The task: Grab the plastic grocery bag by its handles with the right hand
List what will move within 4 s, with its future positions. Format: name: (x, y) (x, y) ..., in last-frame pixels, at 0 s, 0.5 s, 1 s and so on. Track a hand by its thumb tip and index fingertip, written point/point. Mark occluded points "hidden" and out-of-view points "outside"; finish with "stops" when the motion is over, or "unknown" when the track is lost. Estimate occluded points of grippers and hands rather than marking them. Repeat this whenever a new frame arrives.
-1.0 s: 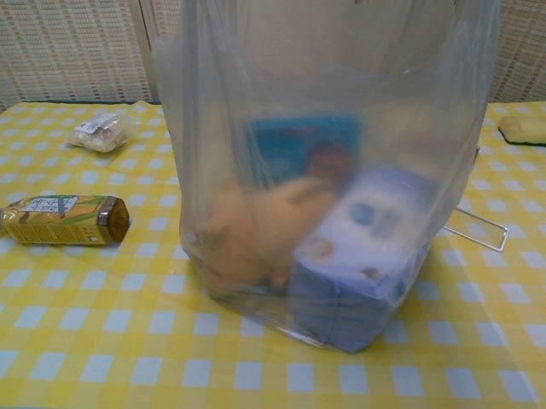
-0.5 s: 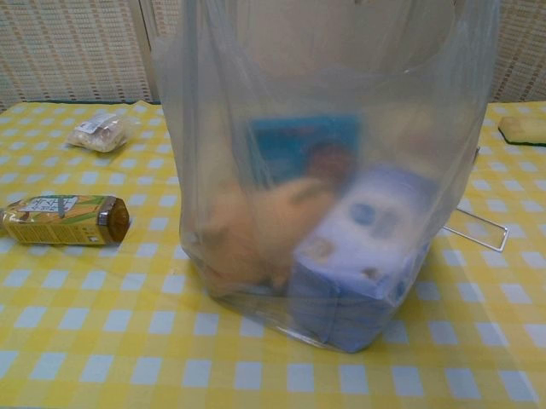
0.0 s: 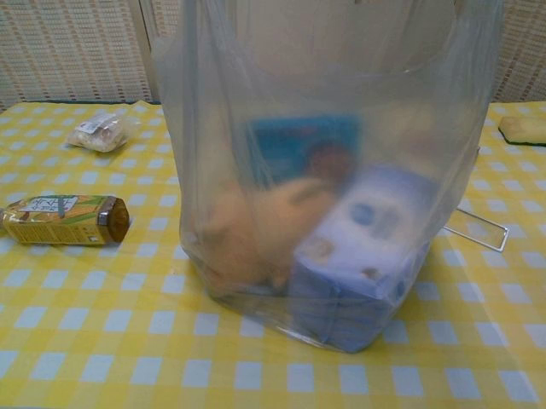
translucent plastic grocery bag with items: (317, 181) (317, 181) (317, 181) (311, 182) (305, 184) (290, 185) (275, 186) (271, 185) (299, 187)
black five-fingered right robot hand: outside (534, 135)/(467, 8) (442, 124)/(383, 22) (328, 112)/(288, 26) (250, 97)/(222, 21) (179, 60)/(169, 6) (105, 10)/(136, 9) outside outside

